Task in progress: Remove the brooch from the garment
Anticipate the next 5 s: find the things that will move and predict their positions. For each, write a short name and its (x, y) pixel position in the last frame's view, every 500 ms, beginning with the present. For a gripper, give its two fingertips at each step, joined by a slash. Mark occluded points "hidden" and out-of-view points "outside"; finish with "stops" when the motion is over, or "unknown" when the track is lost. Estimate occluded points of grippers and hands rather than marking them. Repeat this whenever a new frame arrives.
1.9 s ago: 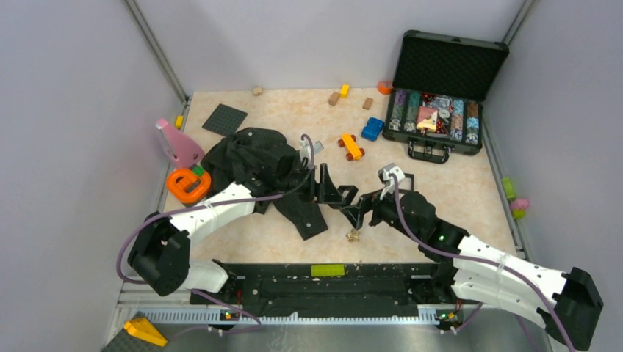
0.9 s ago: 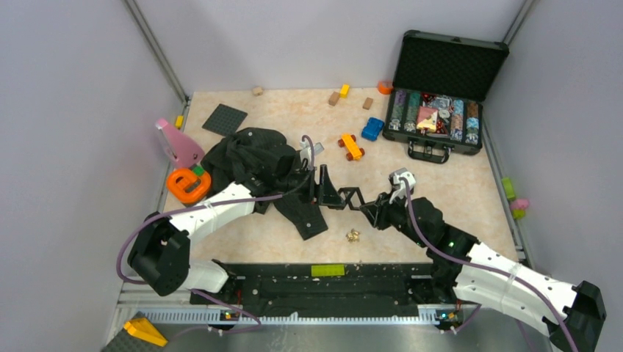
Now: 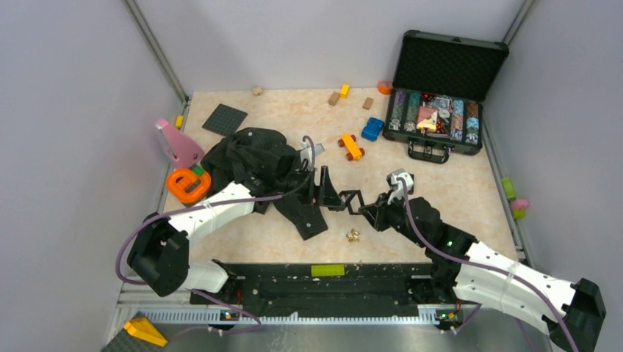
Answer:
black hinged display box: (351, 201) (352, 211) (348, 212) (344, 212) (344, 210) (344, 212) (343, 214) (341, 214) (325, 220) (311, 223) hidden
robot's left gripper: (330, 204)/(344, 204) (314, 192)/(331, 204) (323, 203)/(337, 229) (325, 199)/(338, 226) (328, 203)/(337, 223) (326, 202)/(335, 223) (328, 209)/(331, 215) (328, 215)/(328, 215) (318, 208)/(318, 208) (292, 202)/(292, 202) (283, 197)/(284, 197)
robot's right gripper: (361, 207)/(363, 207) (361, 214)/(363, 214) (356, 215)/(357, 216) (351, 216)/(353, 217) (351, 215)/(352, 216) (352, 216)/(353, 217) (352, 217)/(353, 218) (350, 219)/(357, 223) (352, 226)/(372, 224) (347, 234)/(372, 227) (346, 237)/(367, 233)

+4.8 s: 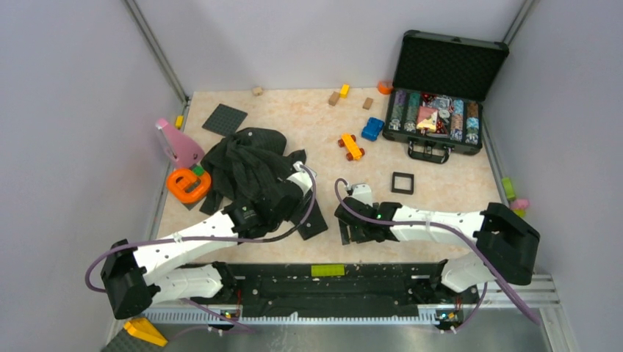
small gold brooch: hidden hidden (344, 242) (342, 244) (342, 245) (342, 245) (343, 238) (348, 226) stops
black hinged display box: hidden hidden hidden hidden hidden hidden hidden (329, 216) (338, 221) (345, 226) (349, 229)
robot's left gripper: (284, 197)/(285, 197) (284, 198)/(285, 198) (285, 198)/(285, 198) (285, 198)/(286, 199) (286, 199)/(287, 199) (287, 199)/(287, 200) (288, 201)/(289, 201) (309, 209)/(310, 209) (327, 213)/(328, 214) (332, 218)/(332, 218) (338, 219)/(338, 219)
robot's right gripper: (346, 237)/(367, 233) (346, 238)/(364, 236) (346, 236)/(358, 235) (345, 232)/(355, 231) (342, 235)/(348, 234) (343, 237)/(345, 237) (342, 226)/(343, 225) (351, 213)/(352, 213) stops

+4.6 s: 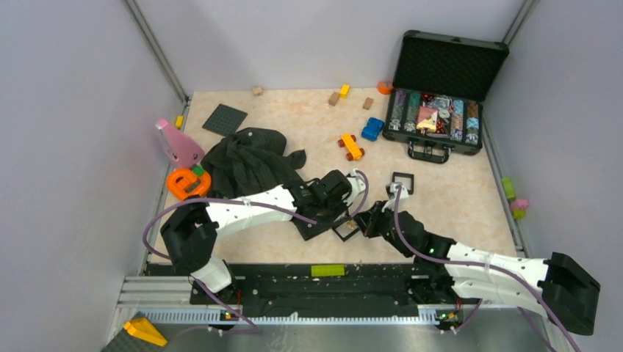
small gold brooch: (350, 225) (351, 225) (352, 225) (353, 226) (356, 231) (355, 233) stops
black hinged display box: (346, 227) (350, 229) (354, 232) (356, 233) stops
robot's left gripper: (333, 218)/(333, 219) (338, 219)/(338, 219) (344, 229)/(344, 229) stops
robot's right gripper: (353, 214)/(354, 214) (356, 210)/(356, 210) (356, 211)/(357, 211) (356, 216)/(356, 216) (355, 221)/(356, 221) (355, 223)/(355, 222) (355, 223)/(355, 223) (354, 224)/(356, 223) (352, 222)/(357, 219) (358, 216)/(363, 213) (374, 234)/(375, 234)

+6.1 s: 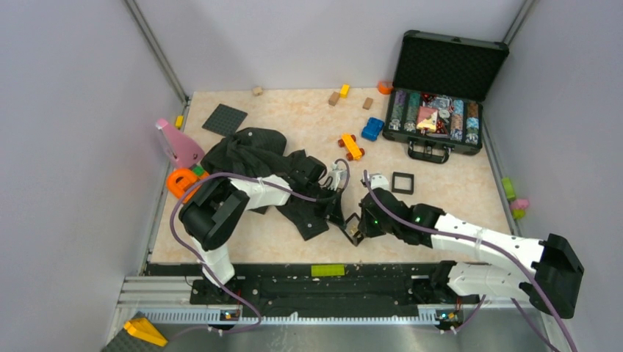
small gold brooch: (356, 231) (355, 223) (354, 212) hidden hidden hidden hidden hidden (353, 207) stops
black hinged display box: (354, 229) (356, 219) (362, 202) (368, 194) hidden hidden hidden hidden (360, 198) stops
robot's left gripper: (345, 227)/(345, 227) (344, 218)/(344, 218) (349, 196)/(349, 197) (358, 196)/(359, 196) (354, 189)/(363, 201) (338, 188)/(352, 201) (310, 201)/(331, 206) (333, 210)/(335, 210) (340, 216)/(340, 216) (346, 214)/(346, 214) (349, 213)/(349, 213)
robot's right gripper: (360, 226)/(360, 226) (368, 217)/(369, 217) (390, 218)/(390, 218) (396, 223)/(396, 224) (397, 225)/(397, 225) (375, 223)/(387, 224) (367, 208)/(375, 210) (363, 209)/(368, 209) (358, 202)/(363, 202) stops

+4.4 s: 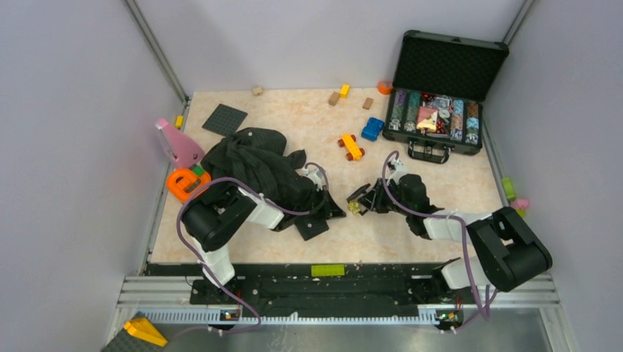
robot's left gripper: (345, 214)/(345, 214) (348, 213)/(348, 213) (350, 211)/(350, 211) (345, 214)/(345, 214) (344, 213)/(344, 213) (343, 213)/(343, 213) (343, 213)/(343, 213) (343, 213)/(343, 213) (340, 211)/(340, 211) (322, 209)/(322, 209) (307, 211)/(307, 211)
robot's right gripper: (358, 199)/(362, 199) (357, 199)/(360, 199) (356, 201)/(357, 201) (358, 197)/(359, 197) (365, 198)/(366, 198) (363, 197)/(364, 197) (365, 195)/(365, 195) (364, 193)/(367, 194) (373, 186)/(383, 188) (351, 180)/(376, 174) (339, 190)/(363, 176)

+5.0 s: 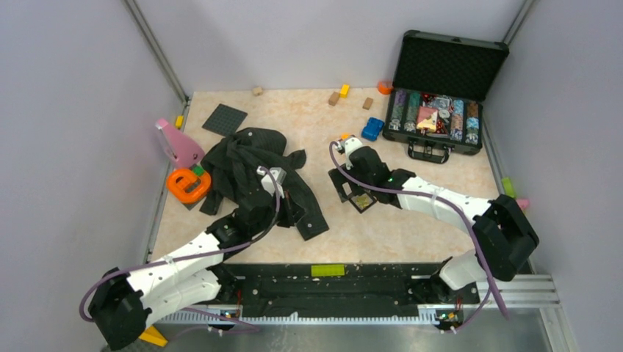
black garment: (258, 175) (258, 175) (258, 175) (258, 175) (258, 175) (258, 175) (265, 181) (276, 199) (288, 210) (289, 206) (282, 147)
small gold brooch: (362, 201) (362, 201) hidden hidden hidden hidden (385, 175) stops
black hinged display box: (361, 198) (361, 198) (360, 210) (359, 216) (368, 202) (379, 186) (383, 178) stops
robot's left gripper: (306, 210)/(306, 210) (302, 215)/(302, 215) (304, 218)/(304, 218) (294, 212)/(295, 212) (271, 215)/(290, 212) (270, 213)/(291, 206) (308, 215)/(308, 215) (342, 247)/(361, 260) (247, 177)/(272, 171) (231, 177)/(250, 162) (232, 168)/(250, 156)
robot's right gripper: (338, 190)/(363, 176) (352, 199)/(367, 191) (350, 204)/(363, 198) (349, 222)/(356, 219) (368, 185)/(373, 184) (364, 184)/(376, 182) (394, 186)/(422, 191) (376, 189)/(402, 191) (311, 213)/(331, 203) (292, 181)/(293, 181) (302, 56)/(302, 56)

